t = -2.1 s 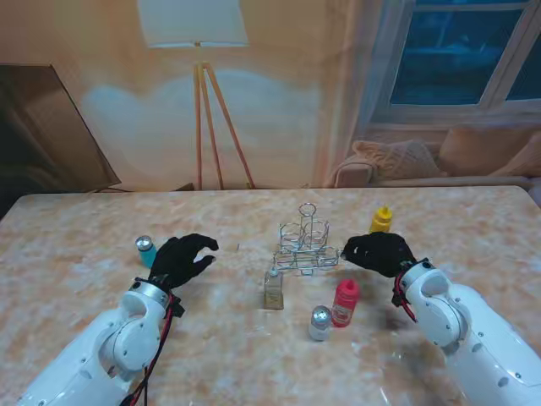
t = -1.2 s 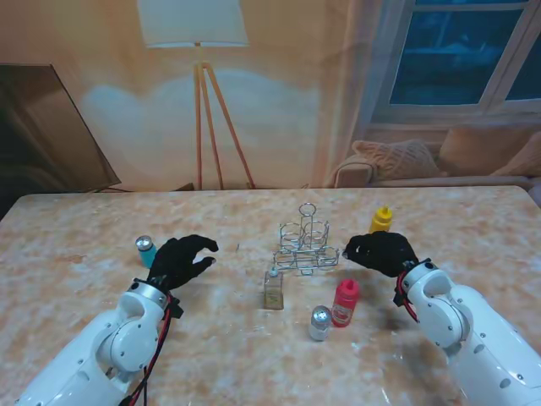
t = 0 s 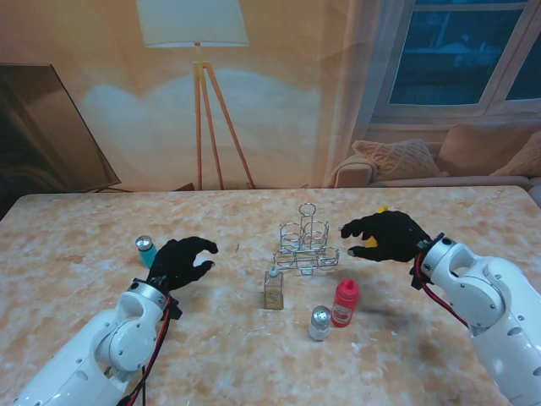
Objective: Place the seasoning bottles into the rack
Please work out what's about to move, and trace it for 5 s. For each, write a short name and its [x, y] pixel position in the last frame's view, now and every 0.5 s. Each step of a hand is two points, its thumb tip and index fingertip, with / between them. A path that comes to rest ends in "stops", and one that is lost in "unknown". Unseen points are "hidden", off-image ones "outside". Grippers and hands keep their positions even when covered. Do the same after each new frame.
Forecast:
red ketchup bottle: [345, 303] [345, 303] [345, 303] [345, 303] [345, 303] [344, 302] [343, 303] [342, 302] [343, 293] [342, 281] [336, 252]
right hand: [349, 252]/[343, 236] [351, 281]/[336, 254] [354, 299]/[332, 268] [353, 306]/[330, 279] [351, 307]/[330, 286] [350, 308]/[330, 289] [349, 310]/[330, 289] [347, 309]/[330, 288] [350, 300]/[331, 280] [351, 287]/[331, 268] [346, 257]/[325, 238]

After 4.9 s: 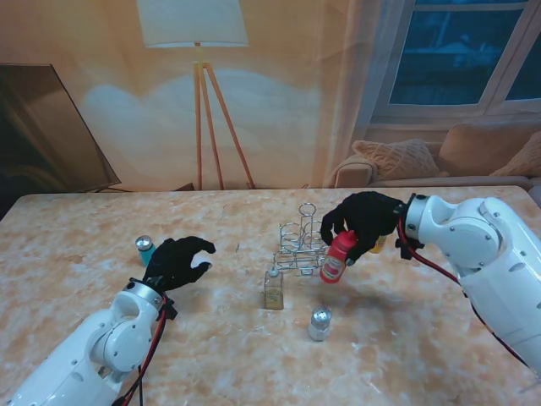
red ketchup bottle: [338, 257] [323, 229] [304, 205] [290, 192] [290, 190] [290, 193] [291, 197] [292, 204] [293, 210] [293, 214] [293, 218]
right hand: [348, 262]/[328, 243] [333, 234]/[313, 215] [312, 208]/[295, 189] [297, 194]/[284, 175] [294, 192]/[282, 174] [293, 194]/[281, 178] [294, 199]/[281, 183] [295, 205]/[281, 190] [295, 210]/[281, 196] [296, 214]/[281, 200] [295, 217]/[281, 204]

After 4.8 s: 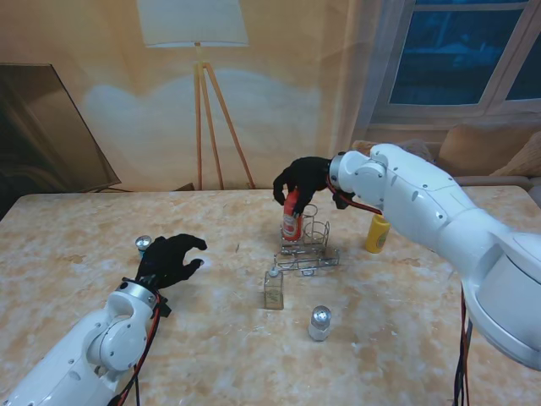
red ketchup bottle: [292, 217] [293, 220] [294, 223] [294, 226] [294, 228] [294, 228] [295, 229] [294, 234] stops
right hand: [295, 216]/[281, 203] [294, 218]/[281, 206] [293, 221]/[281, 210] [291, 224]/[281, 212] [289, 225]/[281, 214] [287, 224]/[282, 214] [286, 222]/[283, 212] [286, 219]/[286, 211] [287, 209]/[289, 202] [304, 196]/[307, 189] [339, 202]/[336, 190]

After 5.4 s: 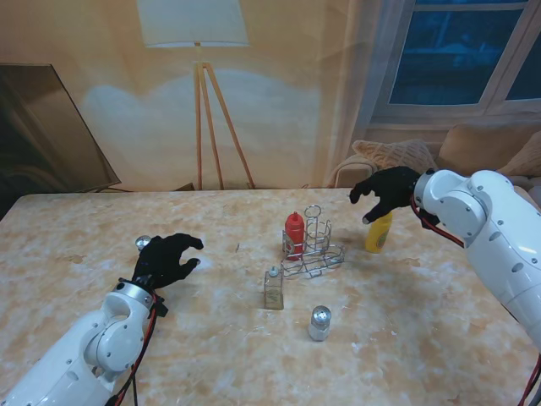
yellow mustard bottle: [379, 230] [379, 230] [379, 230] [378, 230] [377, 232] [376, 229] [371, 219] [358, 206] [342, 199] [331, 200] [326, 202]
right hand: [365, 221]/[353, 201] [378, 234]/[362, 209] [381, 240]/[366, 215] [381, 239]/[366, 219] [381, 238]/[367, 221] [380, 236]/[368, 220] [375, 228]/[363, 209] [361, 218]/[349, 197] [344, 212]/[333, 190] [334, 212]/[322, 190] [329, 214]/[316, 193]

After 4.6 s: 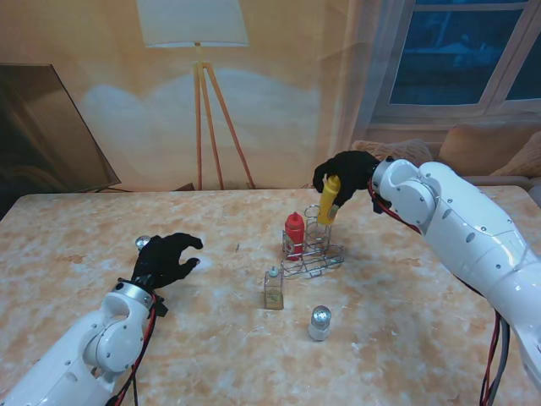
yellow mustard bottle: [329, 200] [325, 202] [322, 206] [322, 210] [319, 212] [318, 214] [318, 216] [318, 222] [318, 227] [318, 230] [319, 232]
right hand: [332, 212]/[320, 190] [329, 214]/[315, 194] [325, 217]/[311, 197] [325, 222]/[310, 202] [324, 224]/[307, 205] [323, 225]/[306, 207] [324, 226]/[306, 210] [325, 231]/[306, 214] [324, 235]/[304, 217] [322, 232]/[304, 217] [320, 228]/[304, 216]

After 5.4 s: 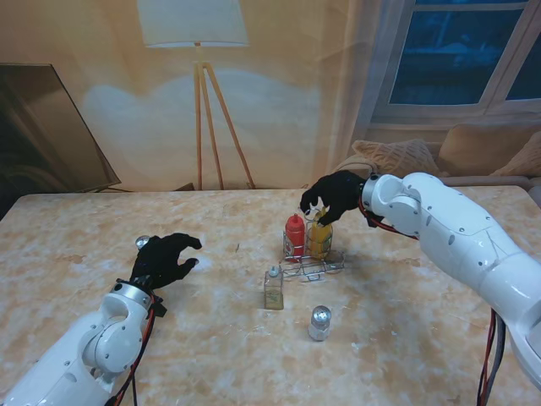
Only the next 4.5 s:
right hand: [320, 223]/[304, 211] [332, 208]/[319, 193] [340, 226]/[327, 210] [334, 257]/[320, 243] [327, 286]/[310, 273] [324, 310]/[305, 297] [329, 319]/[304, 307] [330, 324]/[303, 315] [328, 325]/[303, 317] [325, 323]/[306, 316]

